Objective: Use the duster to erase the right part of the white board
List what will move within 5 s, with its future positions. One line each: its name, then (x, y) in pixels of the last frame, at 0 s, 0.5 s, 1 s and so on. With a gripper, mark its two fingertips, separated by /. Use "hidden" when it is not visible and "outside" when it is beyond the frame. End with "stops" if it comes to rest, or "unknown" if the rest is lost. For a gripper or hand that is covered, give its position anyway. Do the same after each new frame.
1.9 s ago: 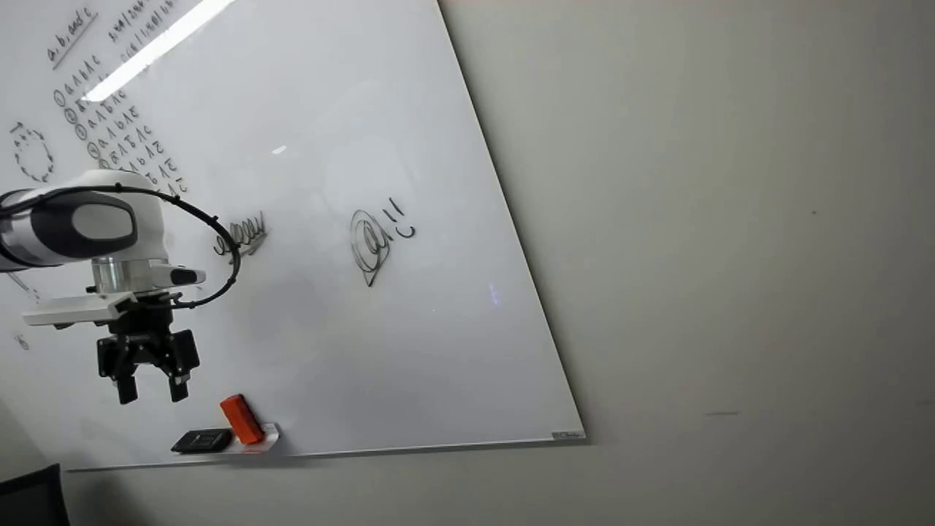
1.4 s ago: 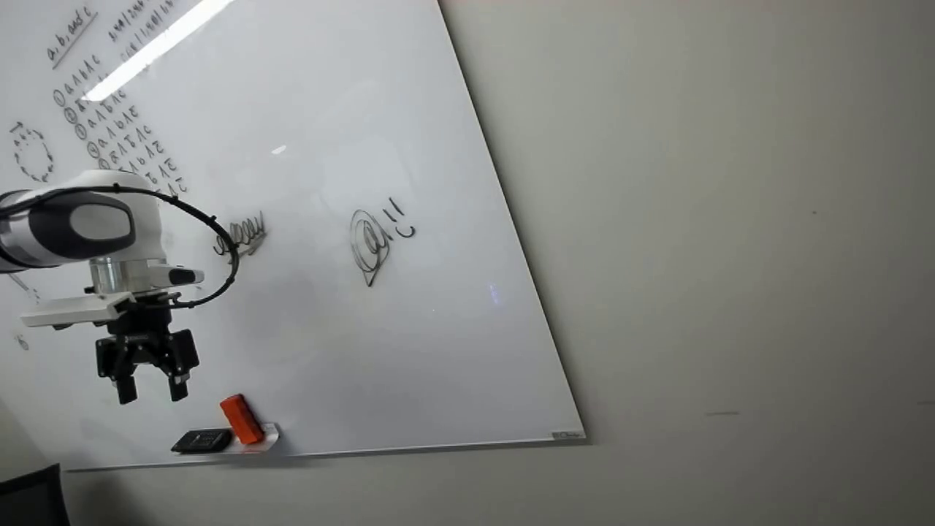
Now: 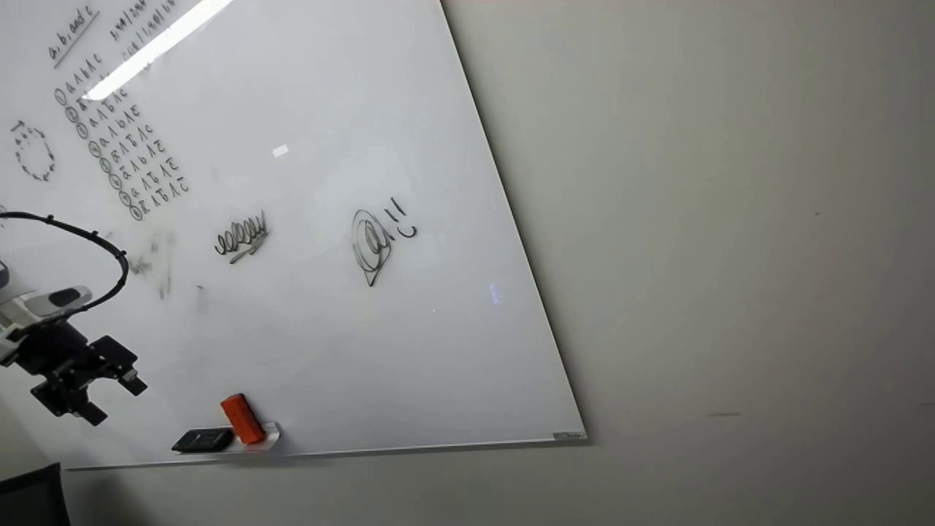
gripper: (143, 392)/(105, 419) (164, 406)/(135, 434) (176, 420)/(146, 446) (173, 414)/(149, 441) (188, 409)/(168, 431) (192, 413)/(173, 434) (191, 419)/(171, 437) (221, 434)/(198, 446) (221, 428)/(196, 443) (232, 423)/(205, 438) (234, 423)/(206, 438)

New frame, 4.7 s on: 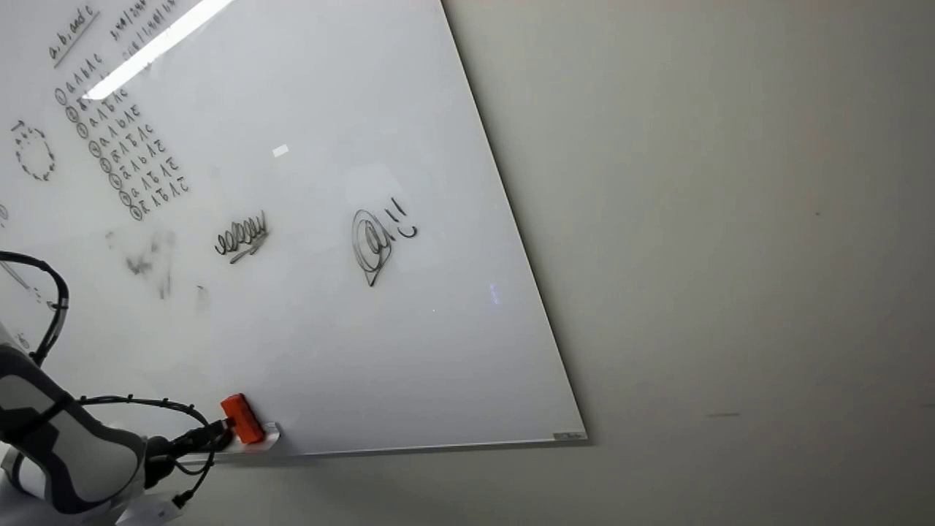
gripper: (232, 423)/(204, 438) (236, 423)/(209, 439) (239, 433)/(210, 447) (240, 403)/(209, 409) (249, 410)/(219, 415) (253, 416)/(225, 422) (239, 426)/(212, 435) (247, 414)/(221, 426) stops

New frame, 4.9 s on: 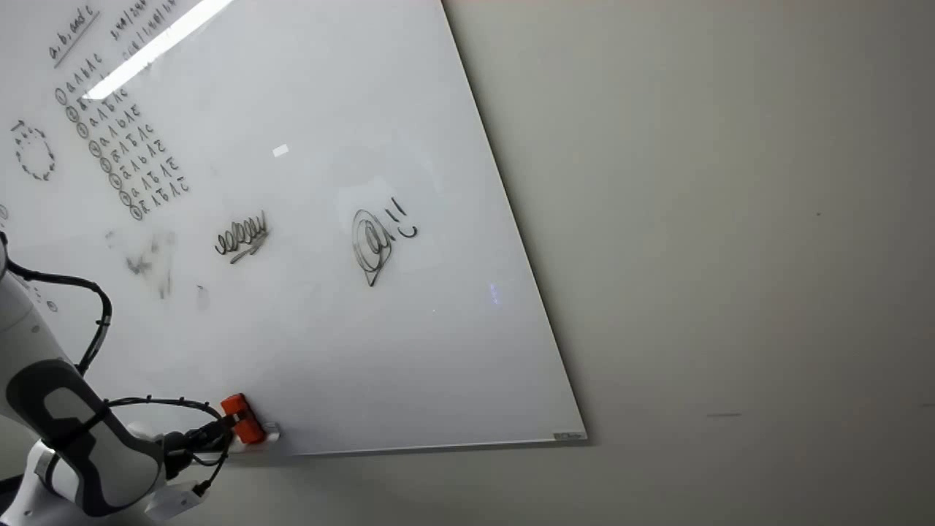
orange duster: (243, 419) (243, 419) (245, 419) (239, 415) (208, 388) (182, 344) (174, 333) (158, 317) (150, 264) (208, 249) (224, 250)
gripper: (244, 415)/(220, 429) (248, 415)/(224, 428) (249, 415)/(234, 422) (245, 414)/(231, 421) (210, 385)/(196, 392) (181, 338)/(166, 346) (179, 331)/(164, 340) (164, 315)/(144, 318) (158, 267)/(135, 263) (215, 251)/(195, 244) (230, 255)/(212, 247)

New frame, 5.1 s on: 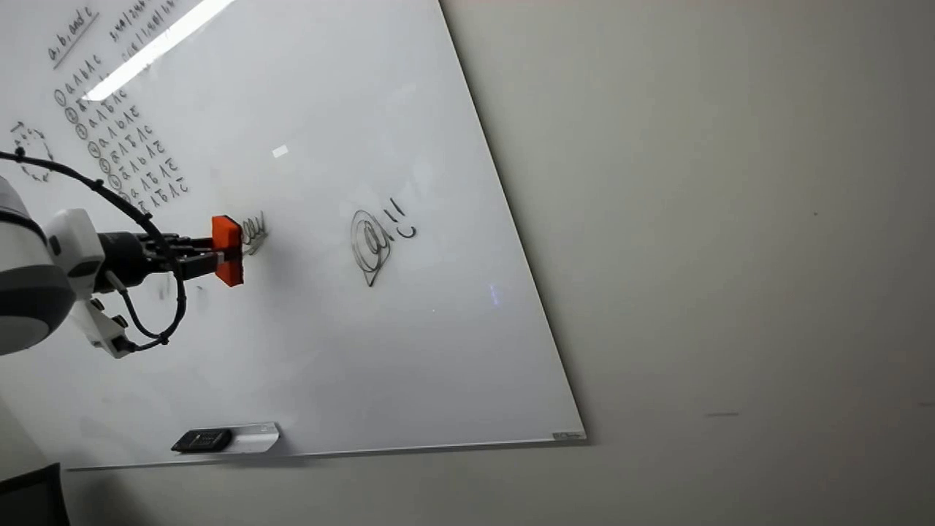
orange duster: (228, 250) (266, 238) (296, 238) (314, 234) (328, 225) (342, 215) (350, 205) (355, 197) (360, 190) (368, 191) (374, 216)
gripper: (233, 254)/(215, 246) (270, 243)/(251, 230) (310, 243)/(291, 229) (314, 241)/(295, 225) (346, 223)/(331, 197) (347, 228)/(333, 200) (359, 218)/(348, 182) (357, 217)/(351, 181) (353, 205)/(355, 171) (367, 204)/(372, 171) (373, 221)/(378, 189)

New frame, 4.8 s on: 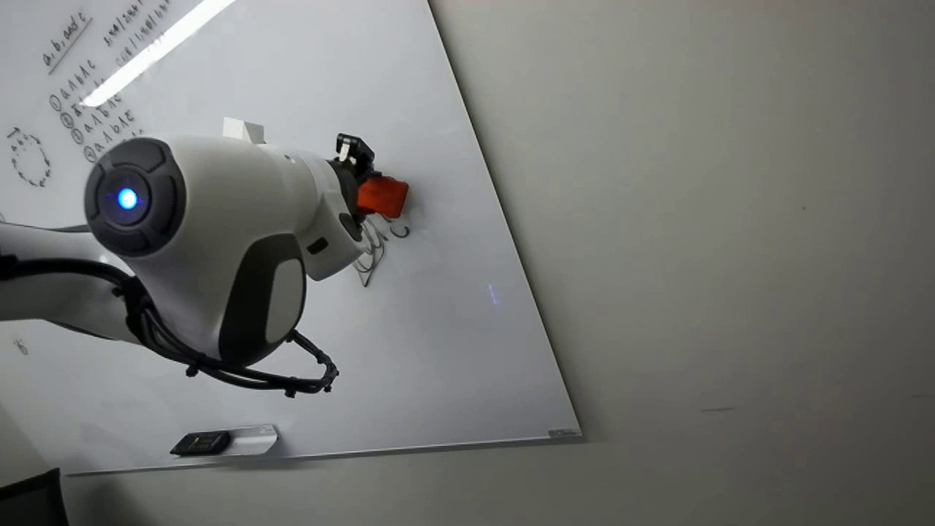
orange duster: (374, 193) (374, 252) (364, 282) (306, 208) (326, 198) (351, 194) (370, 194) (370, 212) (370, 260) (360, 286) (327, 257)
gripper: (371, 208)/(376, 176) (373, 264)/(377, 234) (363, 298)/(367, 269) (305, 224)/(302, 192) (353, 206)/(352, 172) (370, 206)/(371, 174) (369, 209)/(370, 176) (371, 230)/(372, 199) (371, 282)/(374, 253) (369, 314)/(371, 285) (355, 309)/(357, 280)

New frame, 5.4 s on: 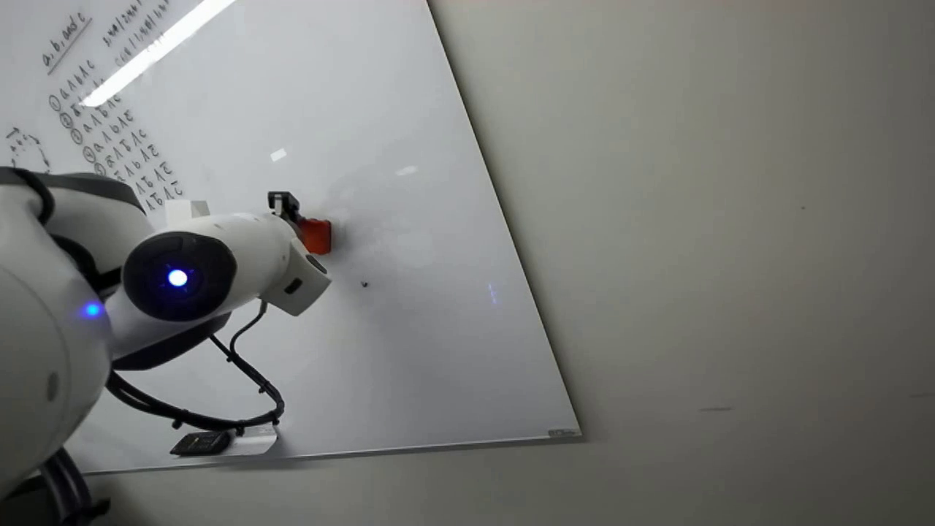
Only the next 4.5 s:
orange duster: (301, 234) (274, 233) (258, 259) (202, 301) (137, 341) (118, 366) (85, 403) (126, 429) (169, 378) (168, 372)
gripper: (302, 250)/(299, 221) (268, 266)/(265, 237) (251, 287)/(249, 259) (208, 307)/(202, 280) (139, 354)/(124, 332) (136, 370)/(118, 350) (104, 405)/(80, 392) (149, 425)/(123, 423) (195, 368)/(170, 374) (180, 361)/(154, 368)

